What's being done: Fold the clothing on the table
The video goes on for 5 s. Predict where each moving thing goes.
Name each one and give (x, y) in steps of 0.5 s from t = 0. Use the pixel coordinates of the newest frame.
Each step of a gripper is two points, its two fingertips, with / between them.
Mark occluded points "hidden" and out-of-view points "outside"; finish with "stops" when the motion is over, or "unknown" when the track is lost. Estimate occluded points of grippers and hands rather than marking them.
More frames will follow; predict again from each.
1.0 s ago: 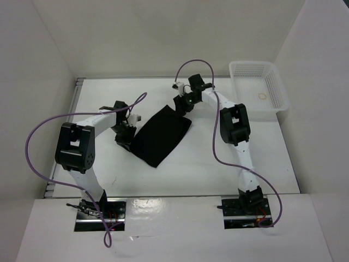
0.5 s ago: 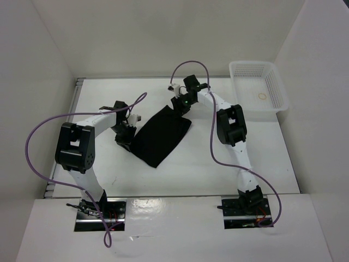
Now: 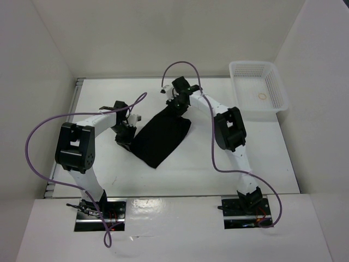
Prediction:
black cloth garment: (160, 136) (158, 141) (155, 146) (153, 149) (151, 150) (149, 150) (147, 150) (142, 150) stops
robot's left gripper: (130, 150)/(132, 150) (131, 150)/(133, 150) (131, 151)/(133, 151) (131, 151)/(133, 151) (131, 150)/(133, 151) (131, 150)/(133, 150) (121, 146)/(135, 148) (111, 140)/(127, 141) (99, 134)/(117, 133) (129, 134)/(141, 139) (146, 140)/(152, 146)
robot's right gripper: (175, 117)/(175, 117) (163, 117)/(164, 117) (155, 132)/(155, 131) (149, 147)/(149, 147) (147, 147)/(148, 146) (146, 147)/(146, 147) (141, 148)/(141, 147) (131, 153)/(138, 141) (136, 150)/(143, 136) (177, 143)/(187, 129) (187, 142)/(197, 129)

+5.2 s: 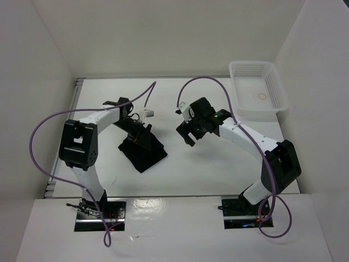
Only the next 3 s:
black cloth garment: (143, 149) (143, 150) (152, 147) (163, 142) (166, 141) stops
robot's left gripper: (143, 146)/(151, 149) (136, 149)/(143, 150) (145, 146)/(151, 147) (160, 139)/(167, 142) (140, 105)/(151, 115) (84, 128)/(104, 128) (86, 133)/(106, 131)
robot's right gripper: (186, 142)/(197, 129) (186, 142)/(196, 130) (186, 142)/(197, 129) (190, 134)/(203, 122) (213, 119)/(231, 110) (246, 116)/(267, 116) (247, 119)/(268, 120)

